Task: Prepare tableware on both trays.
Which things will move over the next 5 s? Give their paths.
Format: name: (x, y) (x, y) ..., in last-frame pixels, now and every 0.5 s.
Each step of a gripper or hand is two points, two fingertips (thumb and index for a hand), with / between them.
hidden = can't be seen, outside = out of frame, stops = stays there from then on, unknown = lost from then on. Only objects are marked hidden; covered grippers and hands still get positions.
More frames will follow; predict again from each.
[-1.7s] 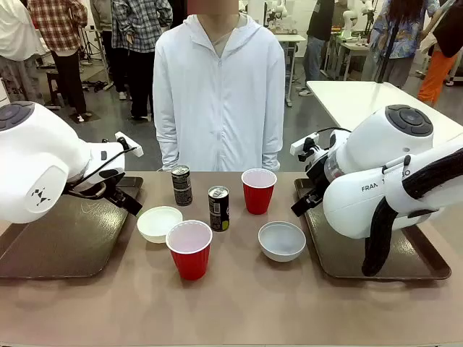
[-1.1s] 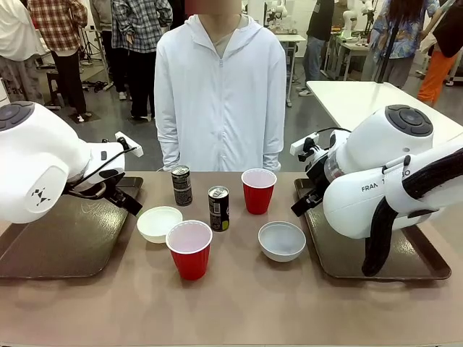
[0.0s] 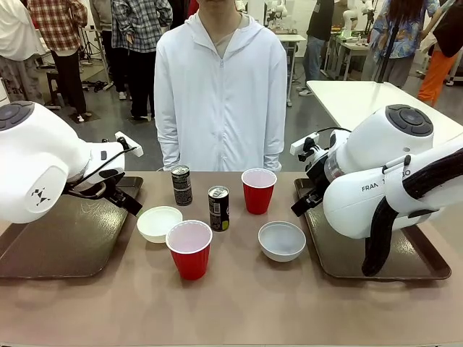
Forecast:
red plastic cup: (258, 191) (258, 191) (258, 191) (258, 191) (258, 191) (258, 191) (258, 191) (258, 191) (258, 191) (258, 191) (252, 175)
hand on the right: outside outside outside outside outside outside outside outside outside (250, 179)/(279, 187) (240, 169)/(264, 179)
robot's left gripper: (139, 213)/(115, 197) (117, 218)/(92, 199) (82, 223)/(55, 201) (78, 206)/(53, 200) outside outside outside stops
robot's right gripper: (320, 196)/(296, 213) (343, 196)/(316, 215) (381, 214)/(353, 239) (374, 210)/(350, 222) (436, 214)/(429, 198) (449, 230)/(442, 207) outside/(456, 204) stops

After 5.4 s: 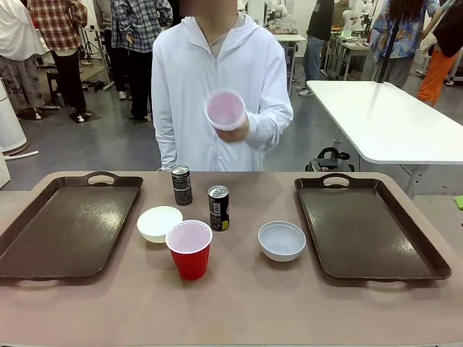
red plastic cup: (226, 113) (211, 69) (287, 135) (362, 175) (363, 177) (364, 180) stops
white bowl: (160, 224) (160, 224) (160, 224) (160, 224) (160, 224) (160, 224) (160, 224) (161, 222) (164, 220) (167, 212) (144, 199)
hand on the right: (215, 120)/(219, 132) (200, 75)/(199, 85) (274, 130)/(299, 143) (344, 171)/(370, 171) outside outside outside outside outside outside outside
robot's left gripper: outside (79, 197)/(42, 208) (132, 214)/(96, 216) (137, 211)/(102, 211) (141, 217)/(107, 216) (151, 219)/(119, 217) (157, 221)/(135, 219) (151, 221)/(140, 220) (146, 218)/(144, 218) (152, 212)/(151, 212) (129, 201)/(127, 201)

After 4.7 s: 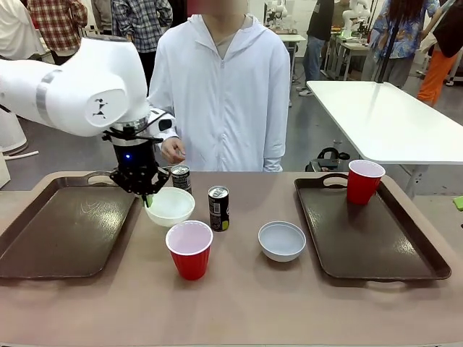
black drink can: (182, 185) (182, 185) (182, 185) (117, 169) (84, 186) stops
white bowl: (169, 206) (128, 194) (86, 183) (62, 179) (48, 215) (58, 219) (68, 223) (74, 226) (78, 230) (73, 235) (72, 236)
hand on the left: (184, 153)/(182, 159) (189, 167)/(179, 172) (193, 181)/(175, 185) (131, 166)/(106, 164) (95, 184)/(72, 186) outside outside outside outside outside outside
robot's left gripper: (149, 204)/(147, 204) (112, 198)/(110, 198) (62, 183)/(60, 183) (37, 179)/(35, 179) (27, 209)/(24, 208) (4, 218)/(2, 217) (38, 220)/(36, 220) (56, 224)/(54, 225) (57, 229)/(54, 230) (65, 229)/(47, 231) (66, 220)/(30, 220)

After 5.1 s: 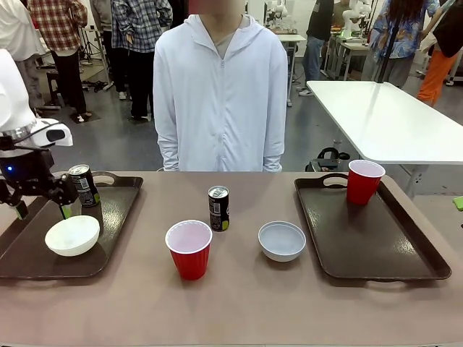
black drink can: (218, 208) (218, 208) (218, 208) (218, 208) (215, 181) (212, 151) (210, 109) (234, 114) (311, 179) (336, 199) (341, 203)
hand on the right: outside (255, 171)/(263, 175) (244, 165)/(248, 175) (215, 197)/(218, 210) (210, 176)/(214, 187) (205, 150)/(209, 159) (202, 108)/(201, 112) (225, 110)/(225, 111) (299, 173)/(318, 179) (322, 202)/(349, 203) (274, 169)/(282, 172)
robot's left gripper: (66, 217)/(26, 217) (58, 204)/(13, 202) (60, 208)/(15, 206) (44, 182)/(5, 193) outside outside (5, 139)/outside stops
robot's right gripper: outside/(456, 206) outside/(456, 206) outside/(456, 206) outside/(456, 206) (462, 230)/(443, 209) (392, 207)/(356, 197) (337, 220)/(302, 216) (339, 217)/(303, 214) (356, 221)/(320, 224) (408, 228)/(370, 239) (381, 231)/(344, 236)

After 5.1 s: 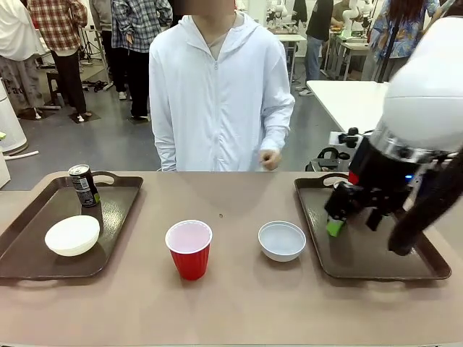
red plastic cup: (190, 249) (190, 249) (190, 249) (190, 249) (190, 249) (190, 249) (190, 244) (191, 232) (192, 219) (196, 174) (202, 82)
light grey-blue bowl: (282, 241) (282, 241) (282, 241) (282, 241) (281, 240) (280, 240) (290, 239) (313, 235) (337, 231) (359, 231) (378, 237)
hand on the left: outside outside outside outside outside outside (185, 163)/(177, 168) (193, 178)/(175, 186) (201, 193)/(173, 205) (207, 168)/(180, 181) (210, 85)/(202, 92)
robot's right gripper: (370, 229)/(333, 232) (320, 223)/(284, 225) (325, 223)/(288, 225) (317, 230)/(281, 226) (312, 238)/(281, 237) (306, 243)/(290, 242) (299, 241)/(298, 241) (318, 237)/(316, 237) (348, 234)/(346, 234) (387, 238)/(385, 238) (399, 240)/(397, 240)

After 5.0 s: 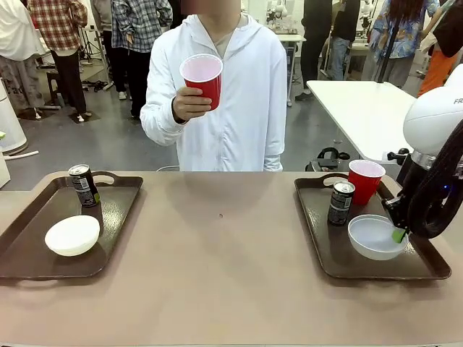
red plastic cup: (202, 82) (164, 126) (126, 170) (111, 188) stops
light grey-blue bowl: (378, 237) (374, 234) (371, 231) (367, 231) (367, 234) stops
hand on the left: (210, 85)/(202, 92) (177, 127)/(160, 133) (144, 170)/(117, 175) (134, 187)/(103, 189) outside outside outside outside outside outside outside
robot's right gripper: (399, 240)/(397, 240) (398, 240)/(396, 240) (393, 237)/(391, 237) (386, 235)/(384, 235) (390, 235)/(383, 235) (404, 234)/(382, 232) (436, 217)/(399, 220) (449, 213)/(409, 217) (448, 215)/(408, 219) (448, 215)/(408, 219) (447, 219)/(415, 209)

